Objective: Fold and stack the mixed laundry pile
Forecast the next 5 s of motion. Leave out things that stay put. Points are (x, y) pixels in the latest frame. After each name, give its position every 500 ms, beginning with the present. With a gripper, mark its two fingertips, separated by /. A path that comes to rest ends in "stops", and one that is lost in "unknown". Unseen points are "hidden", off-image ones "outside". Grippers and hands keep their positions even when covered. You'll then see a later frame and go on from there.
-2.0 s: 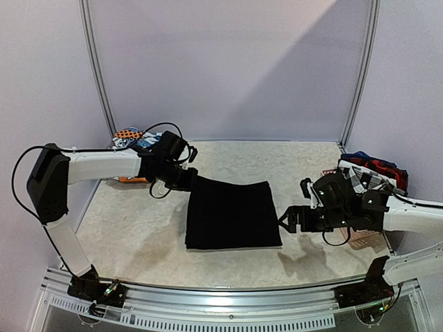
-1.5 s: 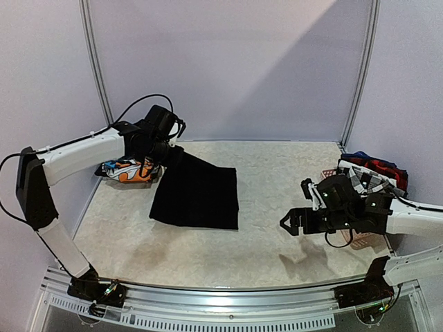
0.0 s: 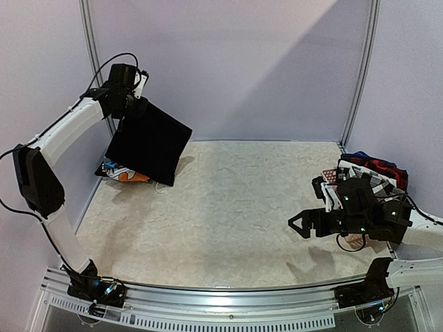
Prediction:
folded black garment: (149, 142) (141, 126) (137, 140) (137, 145) (136, 147) (136, 150) stops
robot's left gripper: (135, 105)/(136, 106) (127, 89)/(128, 89) (124, 104)/(125, 104) (121, 109)/(122, 109) (111, 118)/(112, 119) (94, 121)/(114, 122) (103, 120)/(112, 116) (126, 145)/(132, 142) (125, 148)/(129, 145) (112, 135)/(120, 131) (118, 111)/(138, 106)
robot's right gripper: (289, 223)/(311, 219) (289, 224)/(311, 220) (289, 227)/(311, 223) (286, 229)/(308, 225) (285, 230)/(308, 227) (284, 232)/(307, 228) (281, 229)/(303, 226) (280, 230)/(303, 226) (281, 231)/(304, 228) (277, 224)/(300, 221) (273, 210)/(297, 207)

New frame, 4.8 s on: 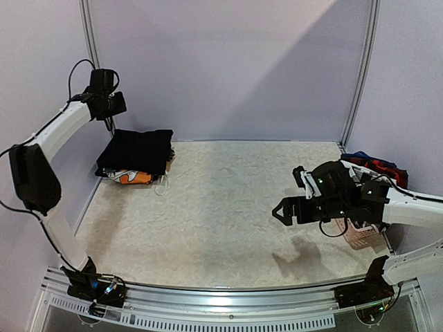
robot's left gripper: (110, 109)/(121, 105) (123, 139)/(152, 136) (131, 179)/(160, 181) (133, 201)/(159, 205) (129, 204)/(154, 208) (138, 202)/(163, 206) (158, 198)/(180, 203) (157, 196)/(178, 201) (158, 198)/(178, 204) (153, 196)/(171, 202) (153, 198)/(172, 203)
robot's right gripper: (273, 213)/(297, 210) (277, 208)/(302, 205) (294, 196)/(321, 194) (299, 181)/(329, 178) (317, 172)/(345, 176) (336, 169)/(363, 176) (339, 168)/(363, 175) (341, 171)/(360, 178) (341, 163)/(357, 168) (343, 167)/(352, 170) (344, 174)/(352, 176)

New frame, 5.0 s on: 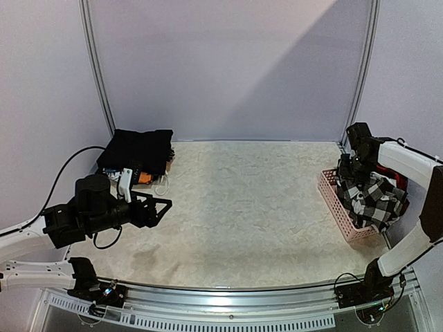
black and white checkered shirt: (372, 201) (372, 201) (372, 201) (353, 190) (294, 167) (256, 200) (255, 234) (264, 238) (265, 240) (255, 227) (235, 203)
robot's left gripper: (153, 198)/(172, 204) (155, 199)/(174, 205) (156, 200)/(174, 206) (158, 199)/(176, 205) (162, 199)/(182, 206) (139, 191)/(160, 195) (175, 200)/(196, 207) (214, 207)/(229, 213) (218, 206)/(230, 212) (213, 196)/(214, 197) (161, 162)/(162, 162)
robot's right gripper: (345, 175)/(352, 177) (342, 177)/(350, 179) (343, 180)/(344, 180) (330, 142)/(331, 142) (272, 67)/(274, 67) (250, 176)/(251, 175) (286, 185)/(287, 184) (310, 194)/(311, 193) (314, 196)/(315, 196) (325, 184)/(326, 184) (324, 171)/(325, 170)

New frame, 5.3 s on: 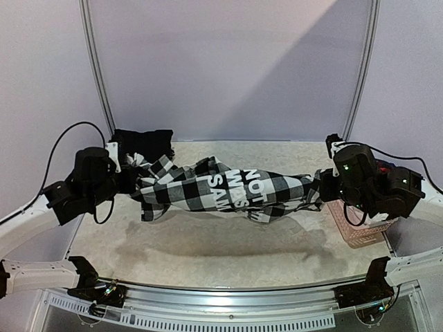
black and white checkered shirt: (225, 190) (226, 204) (228, 219) (228, 228) (228, 228) (231, 228) (237, 233) (229, 242) (224, 244) stops
robot's left gripper: (135, 171)/(138, 171) (125, 198)/(142, 195) (159, 212)/(176, 215) (176, 219)/(189, 223) (187, 218)/(187, 218) (181, 178)/(181, 178) (203, 225)/(203, 225) (219, 224)/(230, 250) (154, 189)/(174, 194) (159, 207)/(171, 209) (164, 209)/(171, 210)
robot's right gripper: (321, 175)/(322, 175) (299, 212)/(314, 208) (314, 207)/(335, 205) (298, 208)/(323, 204) (292, 207)/(316, 202) (245, 196)/(269, 183) (234, 186)/(260, 172) (260, 207)/(286, 198) (266, 213)/(290, 206) (271, 219)/(296, 212) (276, 221)/(300, 214)

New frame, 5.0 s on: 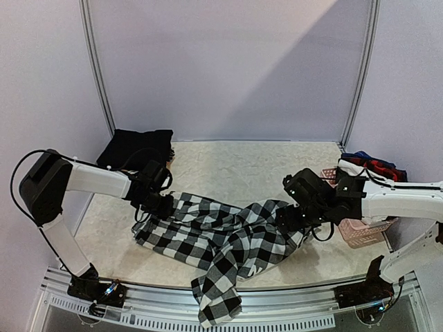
black and white checkered shirt: (224, 244) (217, 241) (213, 240) (214, 241) (216, 243) (224, 243) (246, 246) (246, 246) (247, 245) (249, 243) (235, 220)
robot's left gripper: (164, 209)/(171, 210) (161, 197)/(161, 197) (154, 194)/(154, 194) (149, 199)/(155, 199) (149, 206)/(158, 207) (149, 206)/(159, 207) (168, 214)/(177, 216) (193, 217)/(201, 220) (190, 219)/(196, 221) (200, 220)/(200, 220) (162, 144)/(162, 144)
robot's right gripper: (276, 221)/(300, 214) (262, 209)/(286, 202) (223, 207)/(244, 200) (224, 214)/(232, 211) (233, 213)/(234, 213) (262, 198)/(263, 198) (291, 211)/(291, 211) (291, 209)/(292, 209) (291, 209)/(292, 209) (291, 204)/(292, 204) (296, 153)/(296, 153)

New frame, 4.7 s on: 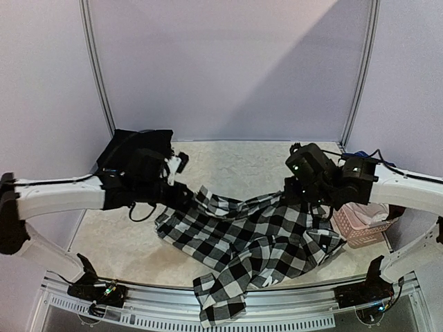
black and white checkered shirt: (249, 242) (222, 202) (225, 193) (239, 205) (243, 210) stops
robot's left gripper: (193, 195)/(193, 195) (146, 127)/(146, 127) (136, 109)/(136, 109) (161, 130)/(169, 130) (149, 151)/(173, 149) (156, 208)/(177, 213) (168, 233)/(187, 238) (181, 234)/(183, 235) (177, 229)/(177, 229) (172, 229)/(172, 229) (170, 228)/(170, 228)
robot's right gripper: (290, 187)/(291, 187) (298, 125)/(299, 125) (298, 90)/(299, 90) (262, 88)/(279, 89) (264, 140)/(289, 138) (287, 178)/(314, 178) (296, 215)/(319, 217) (285, 265)/(302, 261) (232, 277)/(252, 262) (211, 300)/(221, 279) (218, 297)/(219, 296)

